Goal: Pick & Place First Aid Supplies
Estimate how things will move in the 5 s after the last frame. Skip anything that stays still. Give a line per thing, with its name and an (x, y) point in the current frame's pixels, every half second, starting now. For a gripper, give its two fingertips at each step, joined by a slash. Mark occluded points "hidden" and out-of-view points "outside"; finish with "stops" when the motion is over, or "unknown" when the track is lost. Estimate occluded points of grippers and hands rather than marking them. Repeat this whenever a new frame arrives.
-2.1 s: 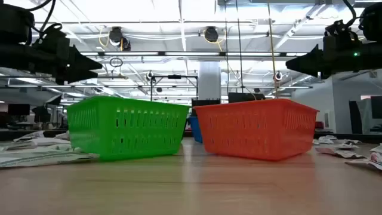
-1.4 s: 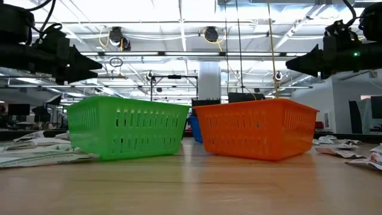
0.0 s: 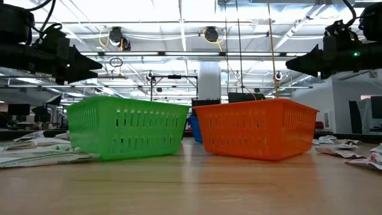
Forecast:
robot's right gripper: (288, 68)/(290, 70) (288, 68)/(290, 70) (288, 69)/(290, 70) (287, 51)/(289, 55) (272, 29)/(275, 34) (272, 28)/(277, 33) (275, 44)/(281, 46) (283, 55)/(290, 57) (283, 64)/(293, 65) (278, 76)/(291, 76) (277, 98)/(290, 97)

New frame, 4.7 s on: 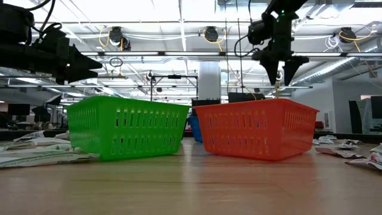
small first aid packet: hidden hidden hidden hidden hidden hidden (277, 96) (254, 93) hidden hidden hidden
robot's right gripper: (274, 83)/(286, 82) (278, 109)/(291, 108) (279, 129)/(293, 128) (283, 136)/(293, 136) (287, 127)/(288, 127) (281, 97)/(281, 97) (277, 91)/(277, 91) (254, 88)/(254, 88) (242, 99)/(242, 99) (240, 122)/(240, 122) (236, 121)/(242, 122)

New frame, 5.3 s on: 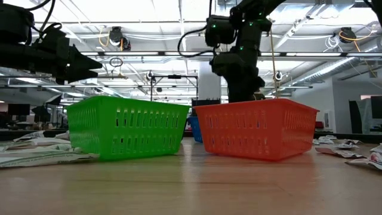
robot's right gripper: (234, 105)/(240, 107) (248, 101)/(253, 102) (263, 103)/(270, 103) (285, 103)/(294, 101) (290, 112)/(297, 109) (296, 119)/(303, 115) (301, 124)/(309, 120) (298, 121)/(307, 118) (299, 122)/(307, 119) (298, 126)/(305, 125) (297, 127)/(306, 125)

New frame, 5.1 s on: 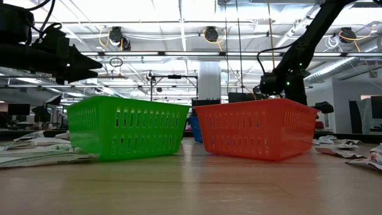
robot's right gripper: (298, 128)/(306, 126) (302, 129)/(305, 128) (301, 128)/(301, 128) (292, 114)/(292, 114) (285, 99)/(285, 99) (289, 101)/(292, 101) (289, 109)/(302, 108) (288, 127)/(300, 128) (286, 128)/(298, 130) (290, 130)/(290, 130) (274, 111)/(274, 111)

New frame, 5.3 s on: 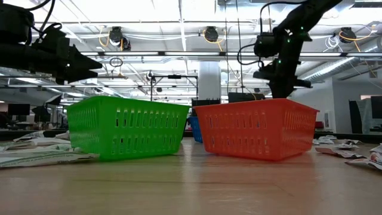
white first aid packet: hidden (267, 100) (251, 101) hidden hidden hidden hidden hidden hidden hidden hidden
robot's right gripper: (275, 101)/(275, 101) (270, 94)/(270, 94) (253, 98)/(253, 98) (239, 104)/(239, 104) (240, 120)/(240, 120) (241, 109)/(242, 109) (263, 103)/(263, 104) (291, 110)/(296, 109) (307, 112)/(317, 111) (318, 119)/(330, 117) (320, 132)/(332, 130)

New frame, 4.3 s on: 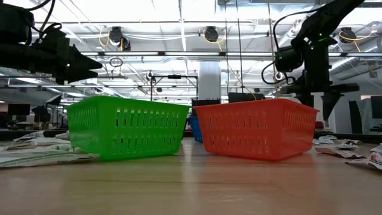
white first aid packet: (325, 139) (325, 139) (323, 139) (318, 133) (313, 124) hidden hidden hidden hidden hidden hidden
robot's right gripper: (313, 113)/(324, 112) (318, 127)/(330, 125) (324, 133)/(329, 131) (318, 129)/(318, 129) (306, 107)/(306, 107) (290, 101)/(290, 101) (265, 105)/(265, 105) (251, 105)/(251, 105) (239, 114)/(239, 114) (238, 125)/(239, 125) (234, 117)/(239, 118)

